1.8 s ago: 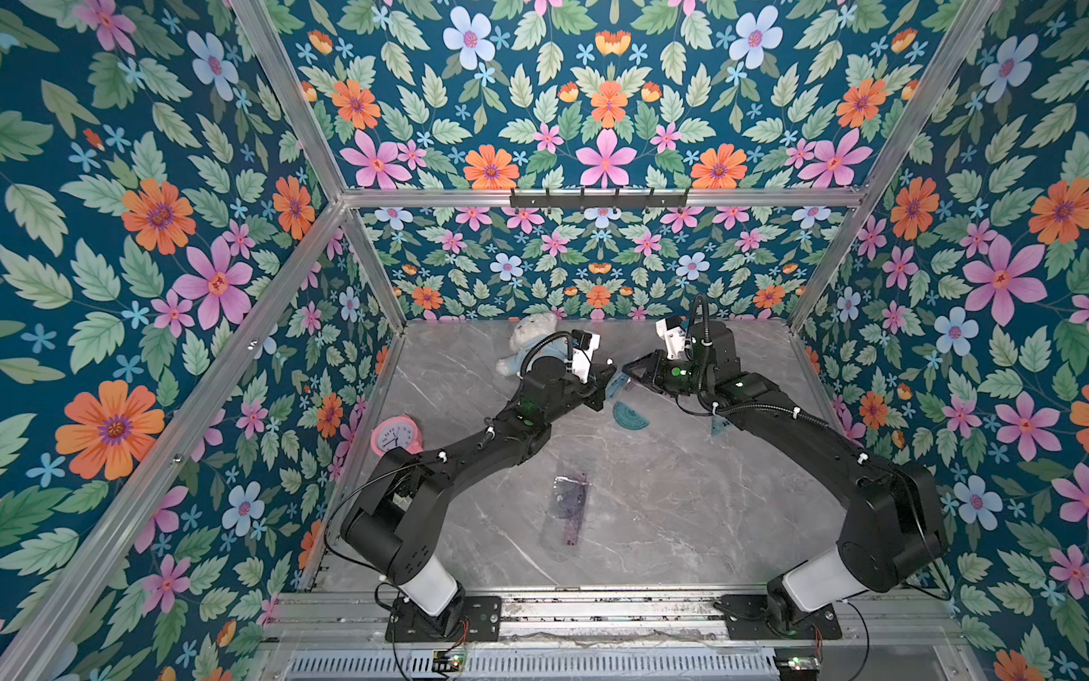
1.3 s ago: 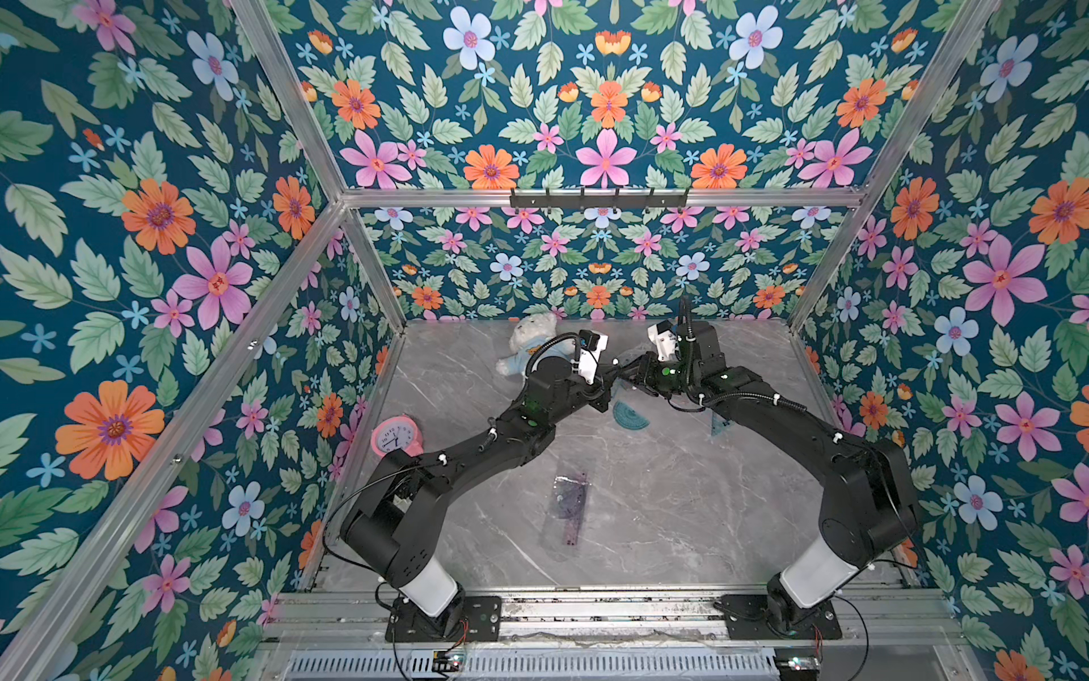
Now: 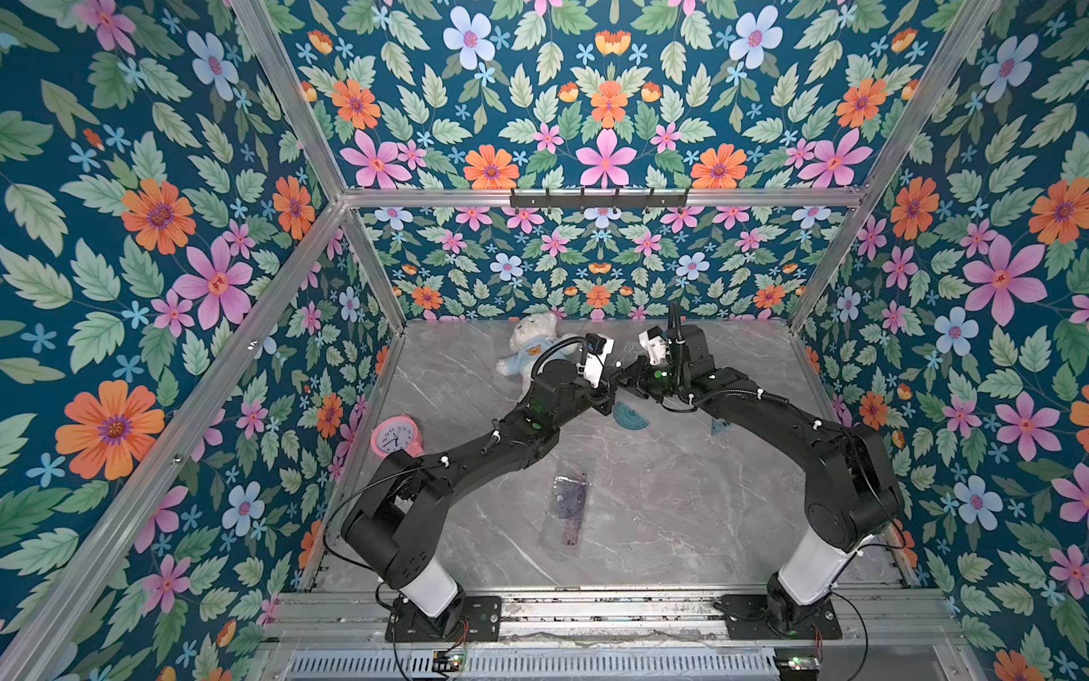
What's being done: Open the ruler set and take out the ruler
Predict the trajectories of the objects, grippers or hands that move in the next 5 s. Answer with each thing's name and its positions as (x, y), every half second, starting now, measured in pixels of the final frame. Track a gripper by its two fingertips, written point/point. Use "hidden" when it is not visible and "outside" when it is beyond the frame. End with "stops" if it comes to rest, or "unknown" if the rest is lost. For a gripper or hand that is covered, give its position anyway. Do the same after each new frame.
teal triangle ruler: (618, 376) (612, 376) (631, 375) (636, 381) (635, 390) (653, 413) (667, 429) (671, 431) stops
robot's left gripper: (623, 369)/(624, 370) (596, 366)/(597, 366) (532, 373)/(534, 374) (491, 413)/(492, 412) (461, 435)/(488, 423) (476, 405)/(517, 392) (528, 376)/(567, 378) (535, 375)/(572, 379) (537, 376)/(573, 379) (540, 375)/(575, 379) (550, 379)/(588, 391)
robot's right gripper: (612, 379)/(613, 379) (617, 370)/(618, 370) (633, 370)/(634, 370) (643, 379)/(643, 380) (643, 381)/(643, 381) (660, 407)/(661, 407) (676, 424)/(676, 424) (683, 426)/(683, 427) (685, 419)/(689, 428) (687, 418)/(695, 431) (658, 415)/(672, 420)

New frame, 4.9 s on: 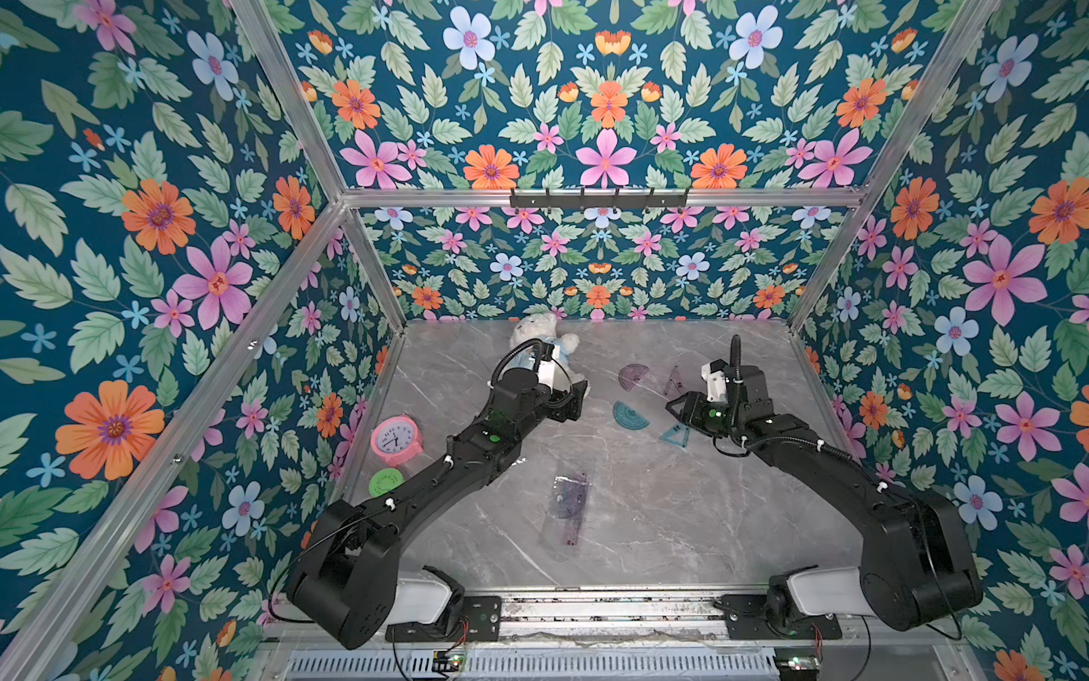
clear pouch with purple rulers: (565, 507) (565, 507) (565, 507) (565, 507) (571, 507) (579, 504) (580, 478) (592, 434) (612, 413) (628, 416) (638, 406)
robot's left gripper: (549, 373)/(586, 384) (541, 431)/(579, 443) (532, 481)/(568, 491) (541, 511)/(574, 519) (551, 529)/(568, 530) (564, 522)/(565, 522) (574, 491)/(575, 491) (580, 448)/(581, 449) (591, 430)/(591, 431) (582, 416)/(582, 417) (597, 377)/(597, 378)
robot's right gripper: (667, 406)/(679, 413) (632, 441)/(648, 440) (619, 453)/(637, 451) (618, 454)/(635, 452) (619, 455)/(636, 452) (620, 453)/(637, 451) (622, 449)/(639, 447) (652, 420)/(671, 422) (686, 406)/(703, 415) (700, 397)/(713, 409) (681, 394)/(685, 408)

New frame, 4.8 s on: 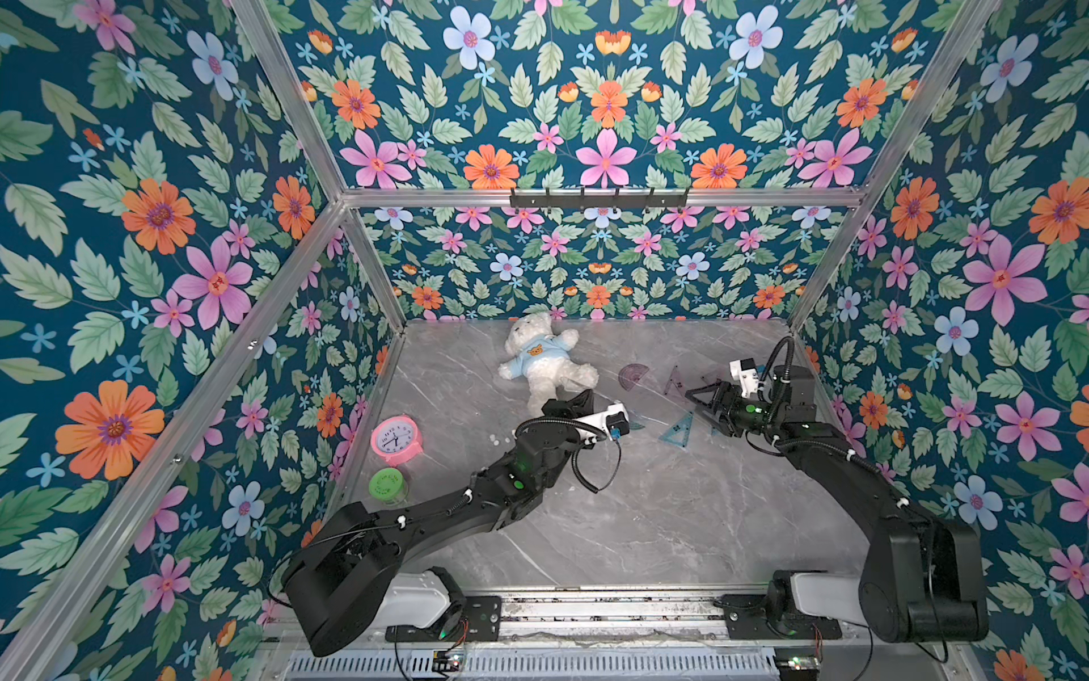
clear pouch with purple rulers: (633, 414) (645, 395) (655, 385) (654, 382) (652, 380) (654, 380) (657, 382) (658, 386) (658, 383) (657, 380) (657, 392)
robot's left gripper: (589, 391)/(590, 392) (609, 363)/(609, 364) (625, 355)/(626, 356) (627, 350)/(628, 351) (618, 356)/(619, 357) (616, 359)/(617, 360) (618, 360)/(619, 361) (604, 352)/(632, 375) (573, 347)/(617, 370) (559, 351)/(599, 372) (612, 386)/(629, 413)
robot's right gripper: (687, 394)/(695, 408) (680, 381)/(678, 396) (663, 368)/(655, 381) (649, 371)/(640, 385) (654, 366)/(644, 379) (654, 366)/(646, 375) (652, 366)/(648, 372) (652, 367)/(650, 369) (651, 361)/(649, 363) (657, 356)/(657, 356) (650, 377)/(650, 378)

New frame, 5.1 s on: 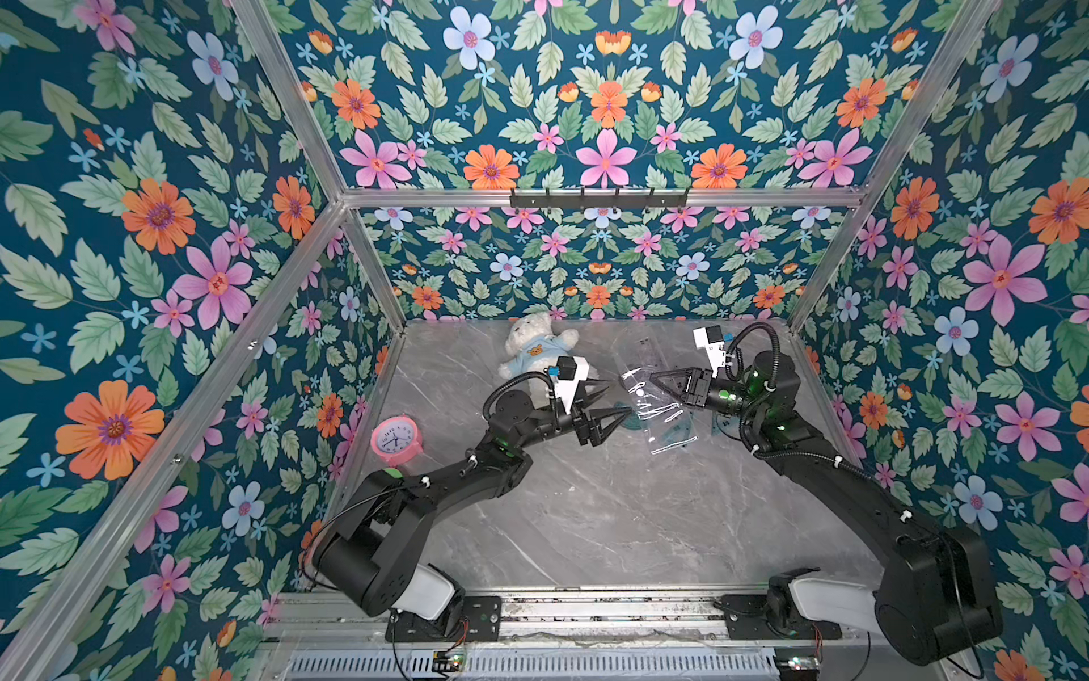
clear pouch with purple rulers: (657, 395) (657, 392) (657, 386) (655, 384) (653, 381) (646, 376) (643, 380) (643, 388) (645, 388) (657, 361) (676, 372)
robot's left gripper: (616, 384)/(631, 409) (636, 381)/(640, 394) (640, 387)/(641, 396) (645, 390)/(646, 394) (646, 393)/(646, 393) (634, 401)/(634, 402) (635, 404)/(635, 405) (636, 402)/(636, 403) (634, 390)/(636, 400) (585, 328)/(605, 340) (575, 329)/(610, 344)
robot's right gripper: (651, 377)/(651, 377) (651, 373)/(651, 373) (653, 368)/(653, 368) (651, 365)/(651, 365) (646, 366)/(648, 366) (644, 383)/(644, 383) (640, 392)/(641, 392) (639, 392)/(639, 392) (639, 388)/(639, 388) (651, 360)/(652, 360) (673, 362)/(674, 362)

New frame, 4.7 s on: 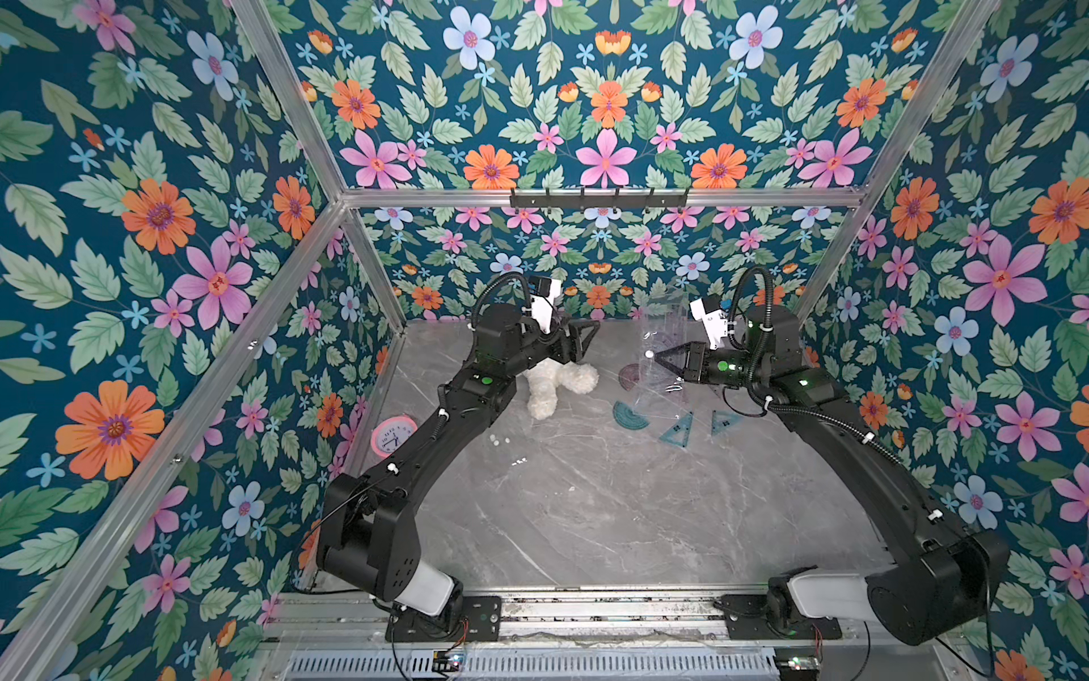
clear pouch with purple rulers: (662, 342) (686, 392) (684, 397) stops
robot's left gripper: (573, 315)/(601, 325) (589, 368)/(621, 394) (627, 384)/(654, 416) (642, 388)/(671, 415) (646, 383)/(673, 405) (648, 387)/(667, 402) (648, 388)/(668, 402) (652, 391)/(670, 403) (661, 397)/(668, 401) (663, 398)/(663, 399) (655, 399)/(656, 400)
robot's right gripper: (656, 356)/(658, 357) (675, 387)/(677, 387) (682, 390)/(684, 390) (680, 391)/(682, 391) (674, 390)/(676, 391) (672, 397)/(675, 397) stops

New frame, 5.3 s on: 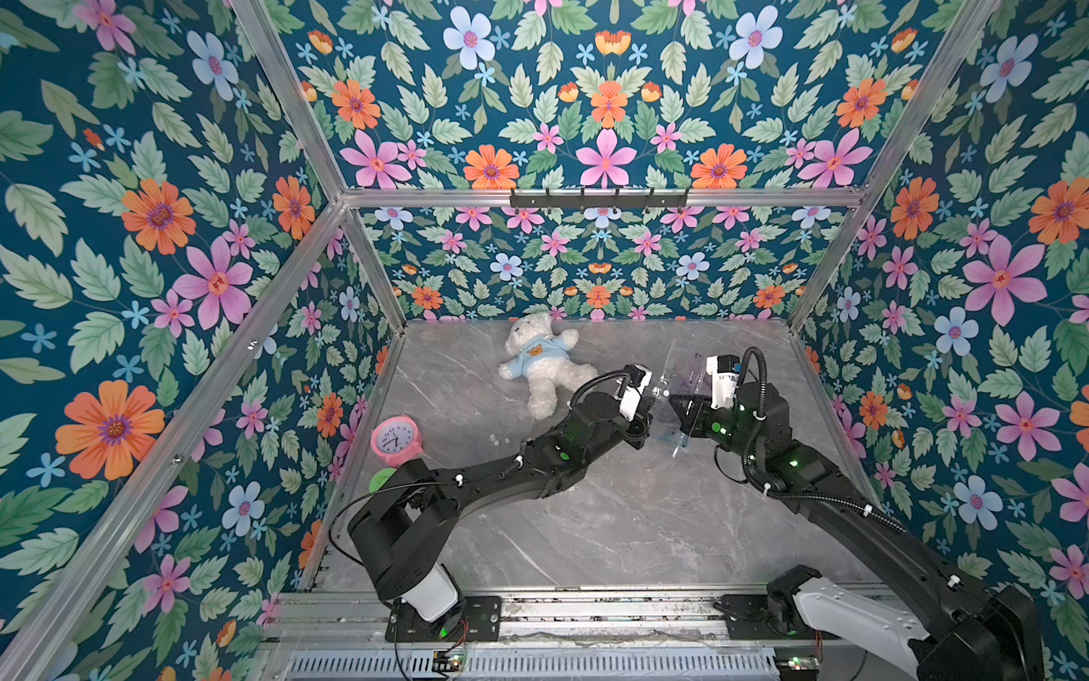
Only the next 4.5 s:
clear pouch with purple rulers: (681, 403) (678, 400) (679, 394) (678, 398) (673, 398) (660, 393) (648, 402) (642, 414) (638, 407) (642, 397)
robot's left gripper: (650, 398)/(651, 399) (646, 397)/(647, 398) (646, 395)/(647, 396) (642, 397)/(643, 398) (641, 399)/(642, 400) (636, 398)/(637, 399) (633, 406)/(634, 406) (621, 411)/(622, 411) (616, 403)/(618, 404) (622, 393)/(623, 393)
robot's right gripper: (671, 399)/(673, 399) (672, 399)/(678, 400) (676, 396)/(686, 398) (678, 400)/(694, 402) (682, 404)/(694, 406) (689, 410)/(706, 413) (638, 402)/(649, 403) stops

